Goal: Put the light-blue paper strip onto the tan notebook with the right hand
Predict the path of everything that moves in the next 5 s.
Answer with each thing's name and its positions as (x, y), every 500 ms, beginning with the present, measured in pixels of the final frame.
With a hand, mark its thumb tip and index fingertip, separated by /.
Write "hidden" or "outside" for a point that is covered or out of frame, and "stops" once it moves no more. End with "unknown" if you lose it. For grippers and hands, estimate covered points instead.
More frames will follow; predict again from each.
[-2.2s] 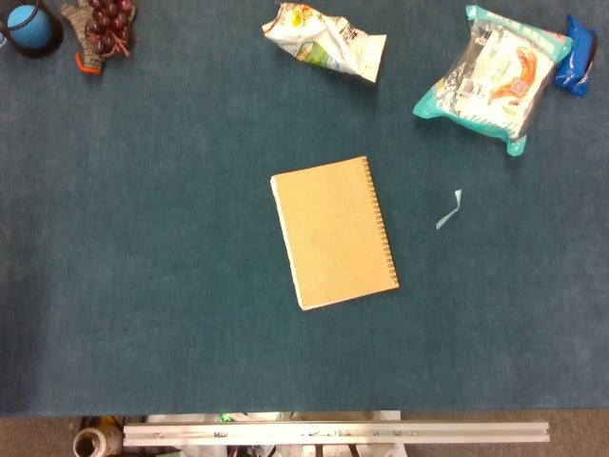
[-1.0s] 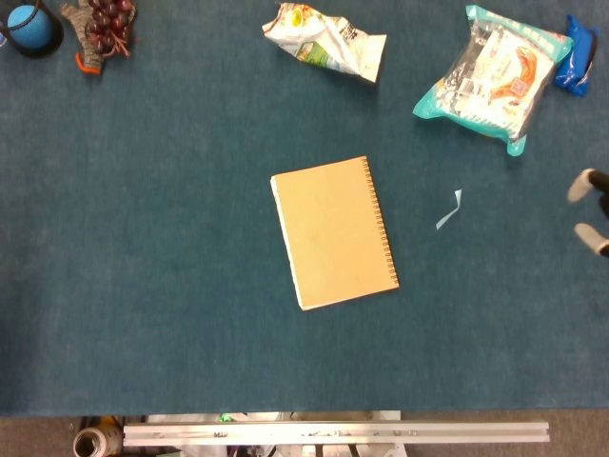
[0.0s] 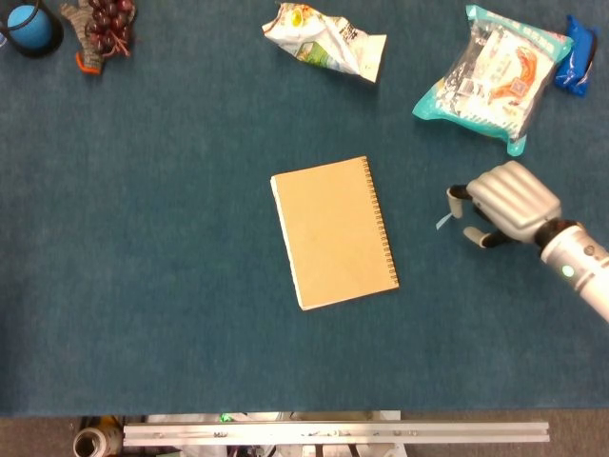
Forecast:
light-blue paper strip: (451, 210) (451, 210) (451, 210) (452, 213) (437, 214) (411, 217) (363, 225) (344, 225) (348, 227) (354, 230) (356, 234)
right robot hand: (466, 230)/(458, 216) (452, 226)/(443, 212) (448, 225)/(440, 212) (448, 222)/(445, 217) (433, 221)/(431, 217) (406, 223)/(404, 218) (357, 229)/(354, 226) (337, 231)/(334, 226) (341, 236)/(335, 224) (351, 243)/(344, 225) (355, 257)/(344, 229)

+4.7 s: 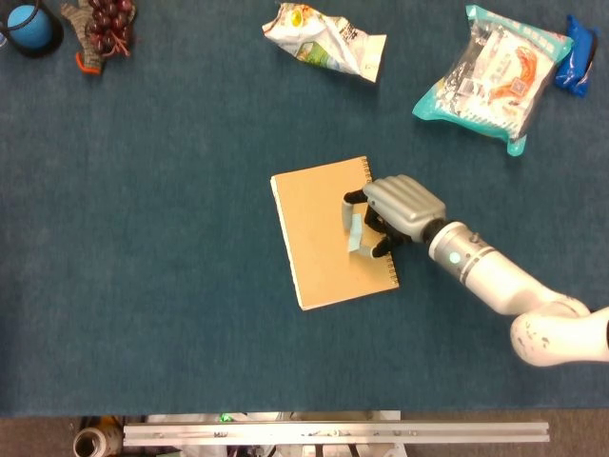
right robot hand: (354, 248)/(347, 228) (358, 254)/(346, 229) (371, 222)/(356, 224) (374, 205)/(357, 223) (370, 205)/(354, 222) (369, 205)/(353, 222) (375, 209)/(358, 226) (377, 212)/(360, 229) (376, 217)/(360, 232) (376, 208)/(360, 224) (374, 205)/(359, 221)

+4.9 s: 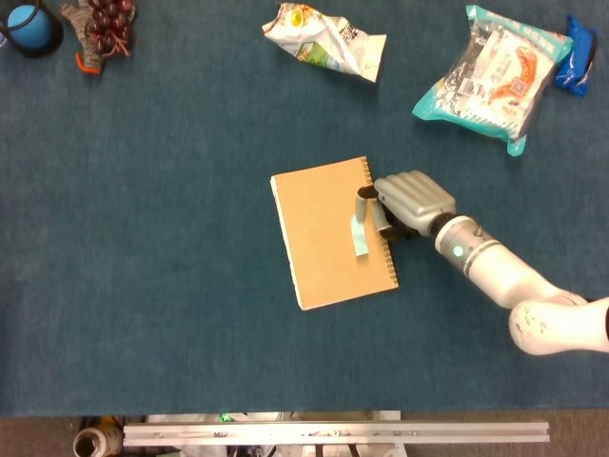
right robot hand: (375, 205)/(360, 222) (371, 204)/(355, 219) (366, 201)/(349, 216) (365, 203)/(348, 219) (369, 205)/(352, 221) (368, 200)/(352, 216) (369, 203)/(352, 218) (367, 205)/(352, 221) (363, 202)/(348, 220) (363, 198)/(346, 215) (379, 174)/(361, 188)

